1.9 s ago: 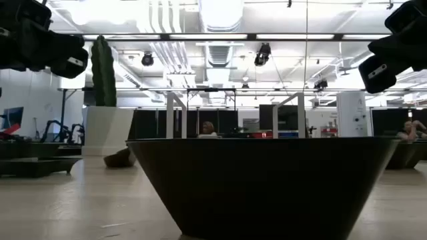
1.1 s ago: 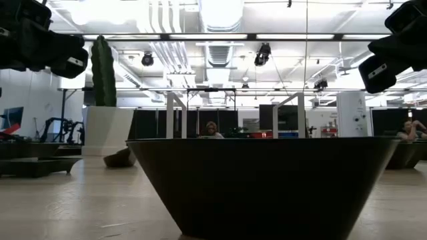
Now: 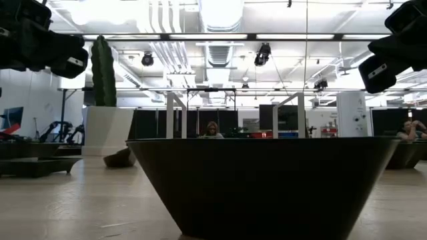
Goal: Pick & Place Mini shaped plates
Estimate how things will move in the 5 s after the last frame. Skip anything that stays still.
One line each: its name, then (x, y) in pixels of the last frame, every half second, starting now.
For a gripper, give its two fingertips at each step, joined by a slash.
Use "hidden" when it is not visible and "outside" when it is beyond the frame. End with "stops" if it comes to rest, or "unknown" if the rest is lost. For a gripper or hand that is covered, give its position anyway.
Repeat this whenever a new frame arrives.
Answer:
robot's left gripper: (80, 43)/(80, 43) (80, 43)/(80, 43) (80, 43)/(80, 43) (80, 43)/(80, 43) (80, 43)/(80, 43) (80, 43)/(80, 43) (80, 43)/(80, 43) (82, 36)/(82, 36) (85, 34)/(85, 34) (91, 38)/(91, 38) (94, 39)/(94, 39)
robot's right gripper: (372, 48)/(372, 48) (371, 46)/(371, 46) outside (350, 20)/(350, 20) (347, 68)/(347, 68) (359, 93)/(359, 93) (363, 109)/(363, 109) (364, 117)/(364, 117) (365, 128)/(367, 127) (382, 137)/(385, 136) (390, 150)/(393, 149)

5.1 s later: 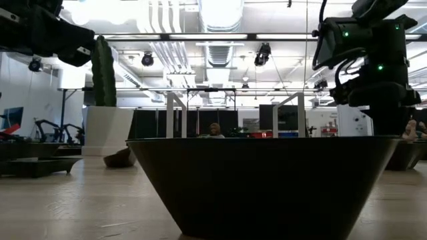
black square mini bowl: (400, 155) (400, 155) (398, 155) (394, 155) (344, 110) (301, 86) (281, 100) (262, 114) (259, 124) (263, 133) (265, 140)
robot's left gripper: (94, 39)/(94, 39) (94, 39)/(94, 39) (94, 40)/(93, 40) (93, 40)/(93, 40) (93, 40)/(93, 40) (93, 40)/(93, 40) (93, 41)/(93, 41) (96, 44)/(95, 44) (100, 48)/(100, 48) (102, 50)/(102, 50) (102, 50)/(102, 50)
robot's right gripper: (390, 150)/(393, 148) (379, 141)/(381, 141) (380, 145)/(382, 145) (377, 158)/(379, 159) (341, 124)/(341, 124) (274, 48)/(274, 48) (249, 72)/(249, 72) (246, 106)/(246, 106) (254, 133)/(254, 133) (258, 138)/(258, 138) (260, 141)/(260, 141)

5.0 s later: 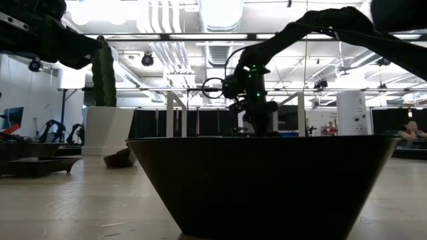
robot's left gripper: (102, 50)/(102, 50) (102, 50)/(102, 50) (102, 50)/(102, 50) (102, 50)/(102, 50) (102, 50)/(102, 50) (104, 43)/(104, 43) (119, 41)/(119, 41) (155, 54)/(155, 54) (185, 69)/(185, 69) (196, 95)/(196, 91) (212, 133)/(217, 130)
robot's right gripper: (260, 141)/(260, 141) (260, 143)/(260, 143) (262, 143)/(262, 143) (262, 143)/(261, 143) (259, 129)/(258, 129) (251, 75)/(251, 75) (262, 41)/(262, 41) (281, 35)/(281, 35) (293, 58)/(293, 58) (289, 57)/(289, 57) (287, 55)/(287, 55)

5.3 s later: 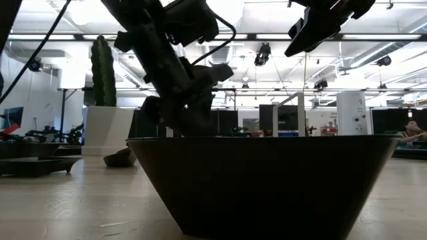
small black footed plate: hidden hidden hidden hidden hidden (239, 102) (234, 99) (232, 109) (234, 129) hidden hidden
robot's left gripper: (207, 143)/(214, 139) (211, 150)/(218, 146) (213, 152)/(220, 148) (217, 159)/(224, 156) (225, 148)/(226, 148) (237, 102)/(237, 102) (230, 92)/(230, 92) (232, 109)/(232, 109) (235, 140)/(235, 140) (238, 141)/(238, 141) (238, 143)/(238, 143)
robot's right gripper: (287, 55)/(287, 55) (287, 54)/(287, 54) (287, 54)/(287, 54) (287, 54)/(287, 54) (287, 54)/(287, 54) (287, 54)/(287, 54) (287, 54)/(287, 54) (281, 49)/(281, 49) stops

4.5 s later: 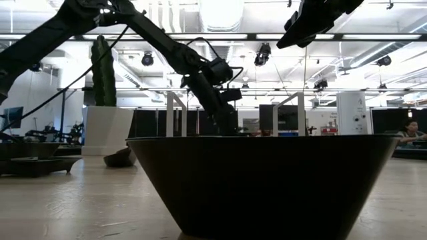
robot's left gripper: (238, 141)/(238, 141) (238, 143)/(238, 143) (238, 143)/(238, 143) (239, 133)/(240, 134) (235, 70)/(235, 70) (188, 51)/(188, 51) (134, 81)/(134, 81) (104, 104)/(104, 104) (109, 120)/(99, 120) (112, 149)/(103, 151) (113, 150)/(113, 150)

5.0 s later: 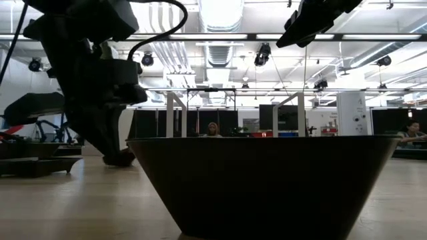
dark teardrop mini dish: (119, 157) (177, 105) (203, 92) (206, 104) (209, 117) hidden hidden hidden hidden hidden hidden
robot's left gripper: (113, 150)/(113, 150) (174, 95)/(174, 95) (204, 75)/(204, 75) (226, 93)/(226, 93) (213, 123)/(213, 123) (210, 140)/(210, 140) (207, 149)/(207, 149) (204, 151)/(204, 151) stops

